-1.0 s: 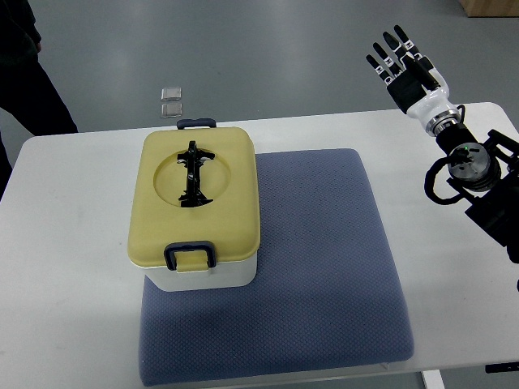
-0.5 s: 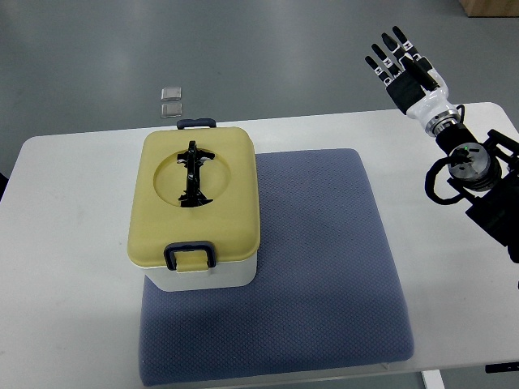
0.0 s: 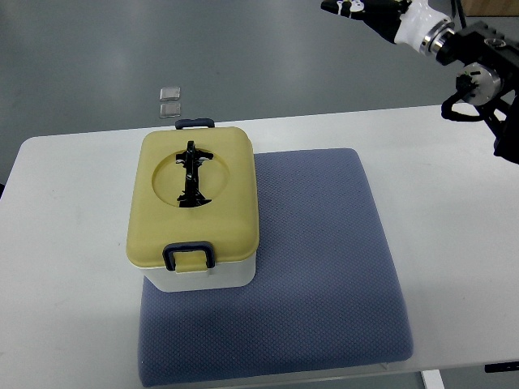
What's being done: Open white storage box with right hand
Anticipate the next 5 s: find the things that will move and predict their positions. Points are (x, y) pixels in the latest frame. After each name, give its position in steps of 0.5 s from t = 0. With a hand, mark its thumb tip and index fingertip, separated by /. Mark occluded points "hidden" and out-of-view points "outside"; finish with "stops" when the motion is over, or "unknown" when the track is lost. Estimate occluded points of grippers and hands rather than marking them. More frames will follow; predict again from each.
yellow box lid with black handle: (195, 194) (195, 194) (195, 194) (199, 193) (200, 165) (264, 134) (306, 161) (339, 202) (344, 224) stops
white and black robot hand: (342, 10)/(323, 4) (291, 82)/(247, 67) (239, 155)/(171, 130) (220, 164)/(182, 161) (204, 130)/(176, 136) (271, 92)/(242, 95) (318, 124)/(291, 126) (354, 174)/(331, 174) (362, 200)/(309, 168) (387, 196)/(333, 154) (382, 75)/(381, 30)

